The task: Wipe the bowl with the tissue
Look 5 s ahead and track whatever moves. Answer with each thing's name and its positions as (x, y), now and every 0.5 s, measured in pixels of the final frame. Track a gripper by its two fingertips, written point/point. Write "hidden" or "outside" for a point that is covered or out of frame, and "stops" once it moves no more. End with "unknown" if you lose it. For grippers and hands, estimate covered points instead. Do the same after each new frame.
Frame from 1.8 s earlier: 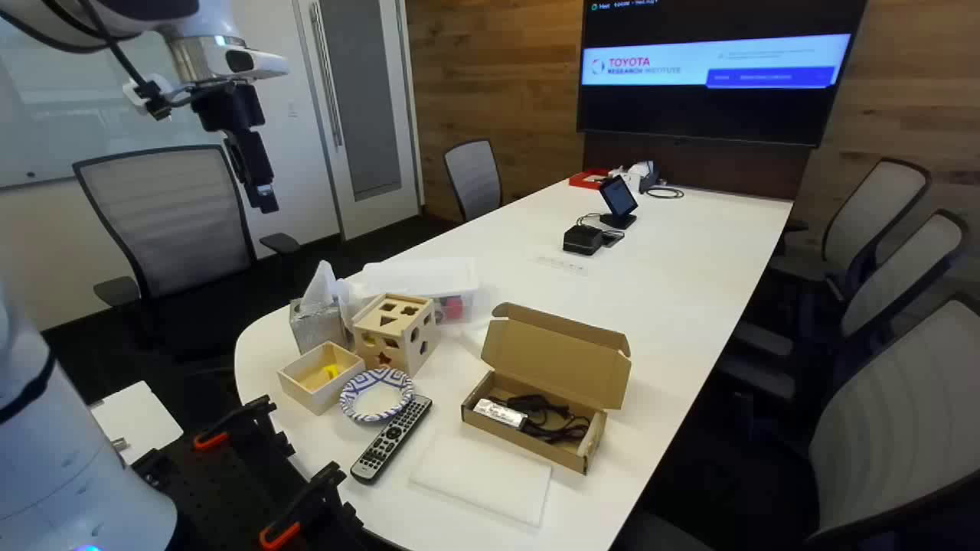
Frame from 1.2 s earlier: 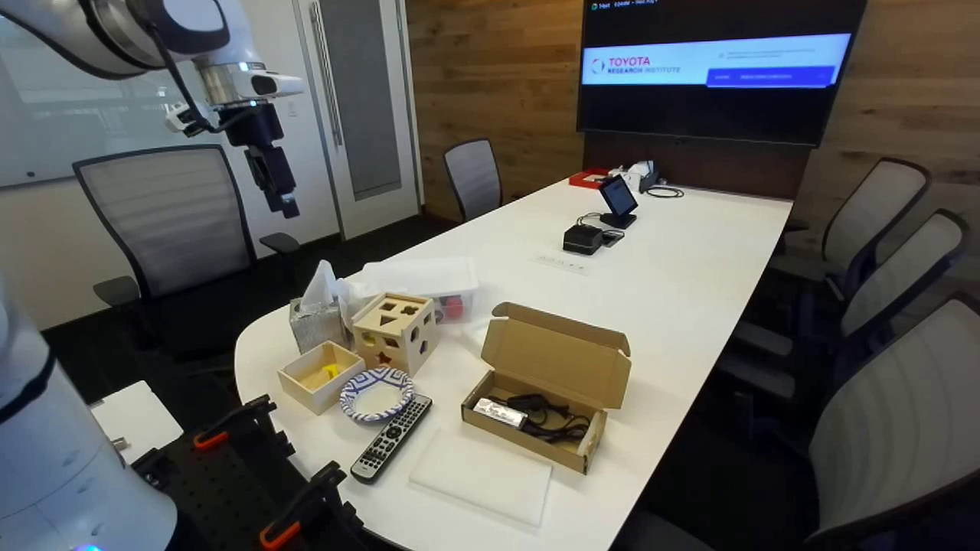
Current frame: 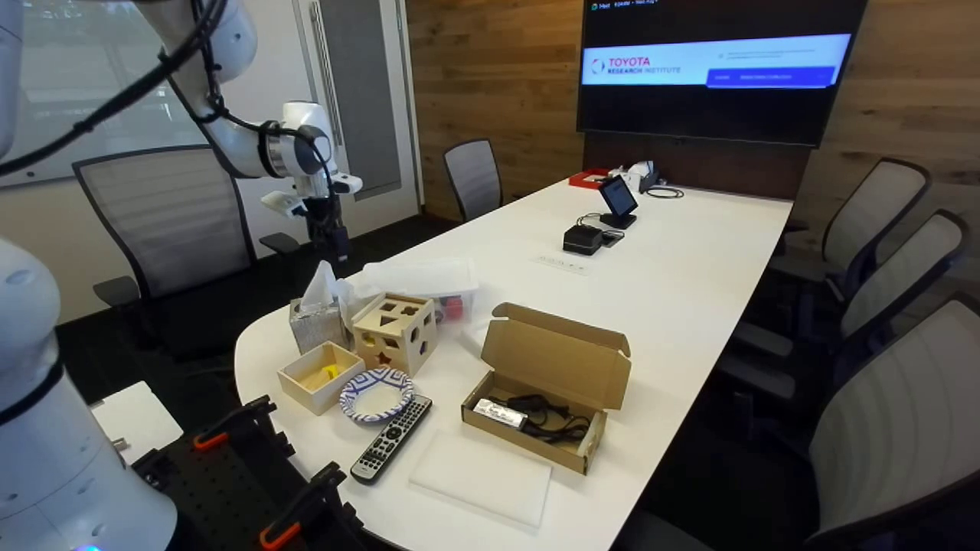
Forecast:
white tissue: (318, 286) (318, 286) (320, 292) (319, 289) (317, 269) (314, 246) (315, 273) (311, 338) (326, 385) (342, 400) (341, 405)
gripper: (343, 268)/(325, 258) (334, 277)/(318, 266) (332, 282)/(326, 277) (326, 276)/(326, 276) (315, 245)/(315, 245) (318, 208)/(318, 208) (317, 231)/(316, 231) (302, 296)/(302, 296) (321, 347)/(321, 347) (351, 364)/(352, 364) (357, 380)/(357, 380)

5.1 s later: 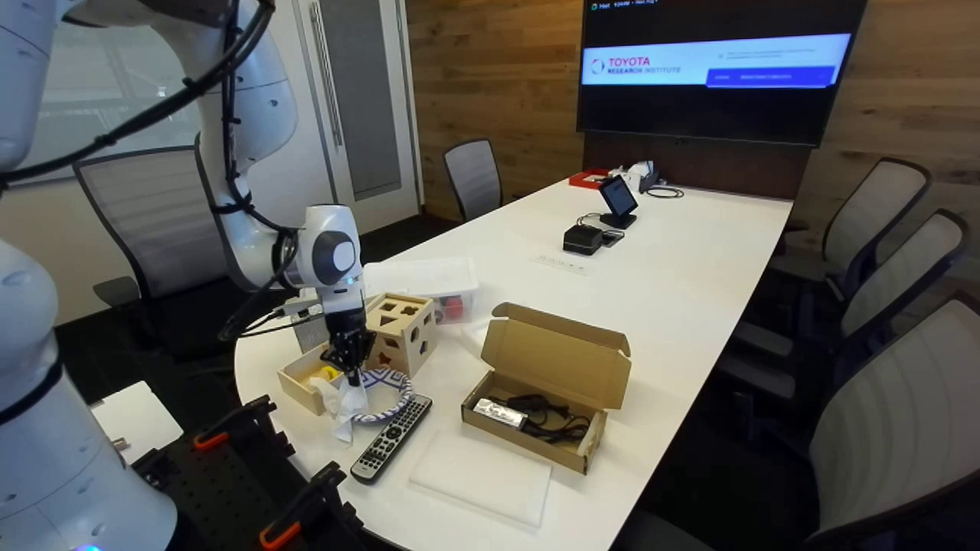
white tissue: (340, 406) (330, 419) (328, 422) (327, 426) (328, 427) (344, 414) (354, 410) (346, 426) (338, 438) (336, 441) (348, 429)
blue and white patterned paper bowl: (377, 396) (367, 408) (362, 414) (357, 419) (355, 422) (368, 407) (370, 394) (362, 407) (355, 421) (348, 430) (358, 417)
gripper: (357, 382)/(357, 382) (351, 398)/(352, 398) (346, 413)/(346, 412) (353, 413)/(354, 413) (362, 409)/(362, 409) (374, 388)/(375, 388) (364, 382)/(364, 382) (349, 402)/(350, 402) (355, 416)/(355, 416) (362, 423)/(363, 423) (377, 415)/(378, 415)

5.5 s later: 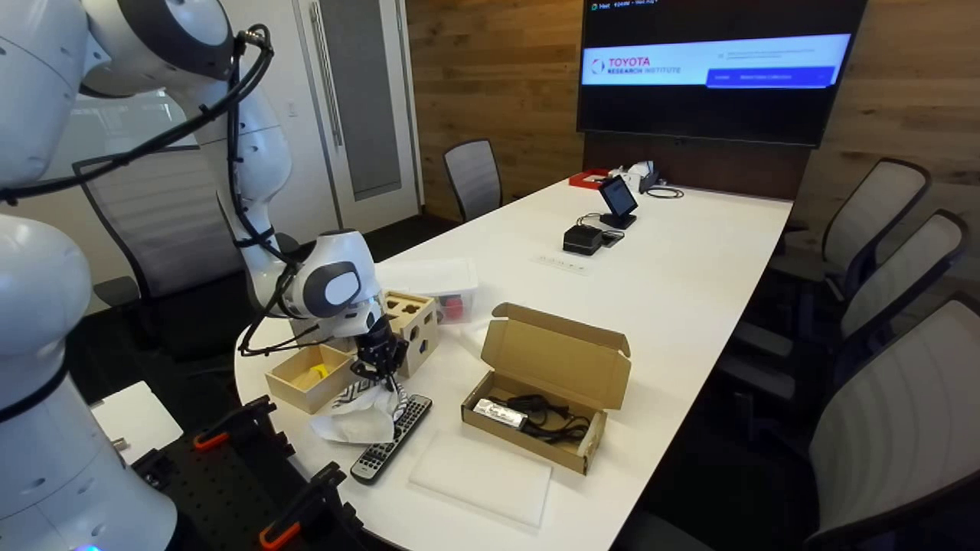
white tissue: (360, 418) (365, 401) (370, 385) (368, 399) (364, 417) (361, 431) (358, 426) (356, 421) stops
blue and white patterned paper bowl: (369, 404) (366, 397) (363, 390) (361, 398) (359, 409) (357, 417) (357, 413) (358, 410) (357, 408) (354, 414) (355, 419)
gripper: (393, 388)/(393, 387) (383, 373)/(383, 373) (356, 388)/(357, 387) (346, 418)/(347, 418) (354, 415)/(354, 415) (370, 401)/(371, 401) (377, 384)/(377, 384) (357, 381)/(358, 381) (334, 403)/(334, 403) (336, 420)/(337, 420) (352, 411)/(352, 411)

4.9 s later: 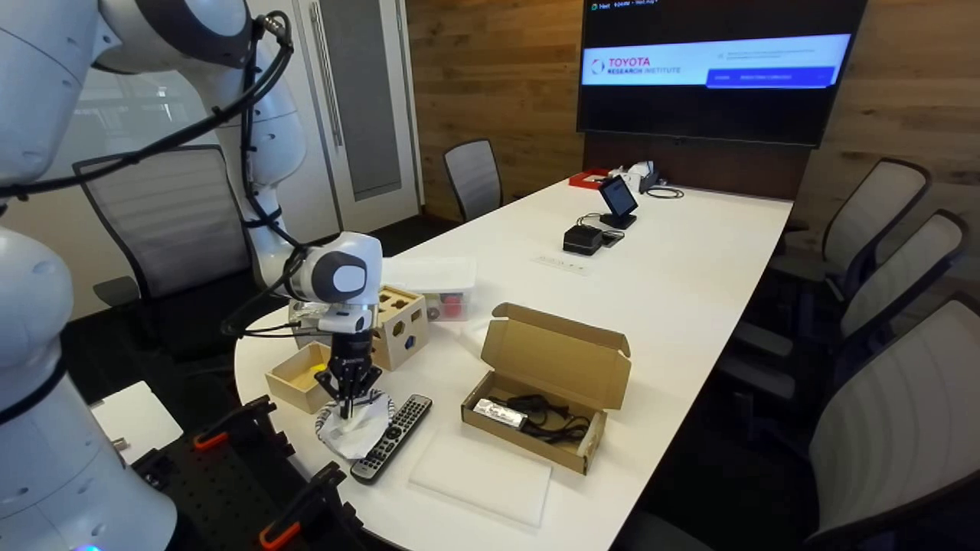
white tissue: (355, 427) (357, 389) (358, 350) (363, 286) (366, 257) (355, 271) (355, 281) stops
gripper: (347, 416)/(348, 416) (357, 395)/(358, 394) (358, 315)/(359, 315) (347, 222)/(347, 222) (357, 223)/(357, 223) (342, 246)/(342, 246) (344, 266)/(344, 265) (350, 281)/(350, 281) (344, 294)/(344, 294) (350, 295)/(348, 292) (353, 280)/(348, 272)

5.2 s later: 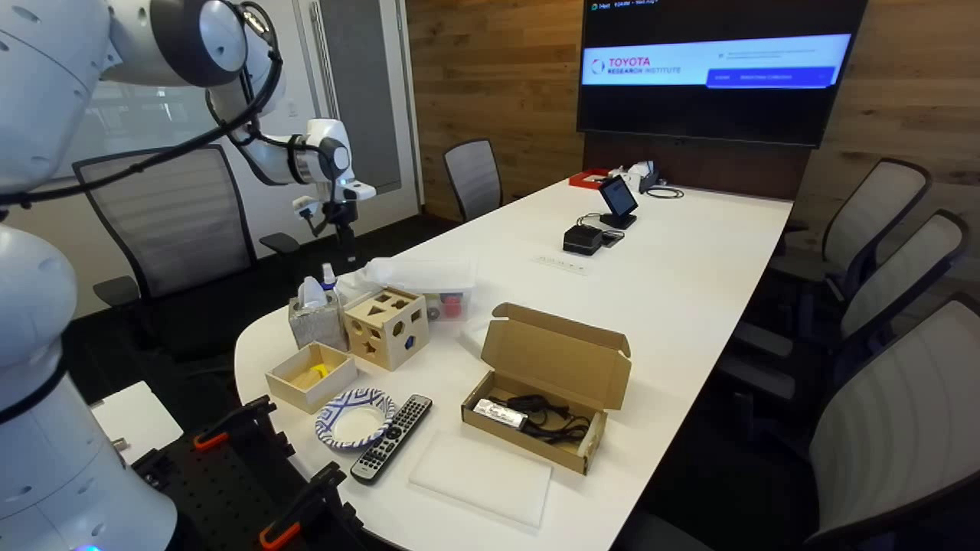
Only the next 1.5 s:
gripper: (353, 269)/(348, 259) (354, 246)/(350, 236) (337, 241)/(340, 229) (321, 250)/(330, 235)

